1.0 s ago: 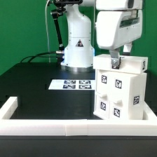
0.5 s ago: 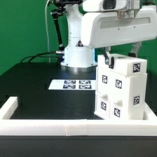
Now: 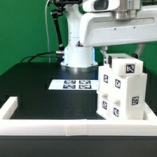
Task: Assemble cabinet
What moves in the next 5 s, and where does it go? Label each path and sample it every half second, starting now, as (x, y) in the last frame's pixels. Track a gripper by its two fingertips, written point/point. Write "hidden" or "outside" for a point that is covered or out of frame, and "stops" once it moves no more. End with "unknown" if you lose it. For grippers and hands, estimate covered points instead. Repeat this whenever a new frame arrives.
white cabinet top: (124, 64) (124, 64) (129, 65) (132, 65) (134, 65) (135, 65) stops
white cabinet body with doors: (122, 95) (125, 95) (130, 95) (132, 95) (134, 95) stops
gripper: (111, 63)/(133, 61) (112, 63)/(135, 62) (120, 62)/(140, 63) (128, 62)/(142, 64) (132, 61)/(140, 64) (132, 54)/(147, 56) (131, 52)/(152, 53) (126, 53)/outside (124, 54)/outside (128, 54)/(151, 50) (134, 55)/(143, 51)

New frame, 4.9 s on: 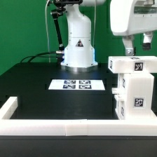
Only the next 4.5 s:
gripper: (131, 55)/(146, 50) (142, 58)/(136, 54) (142, 65)/(129, 59) (138, 68)/(131, 64) (133, 68)/(135, 64) (127, 67)/(142, 64) (125, 66)/(147, 66) (124, 66)/(147, 67) (117, 64)/(148, 65) (116, 52)/(151, 52)

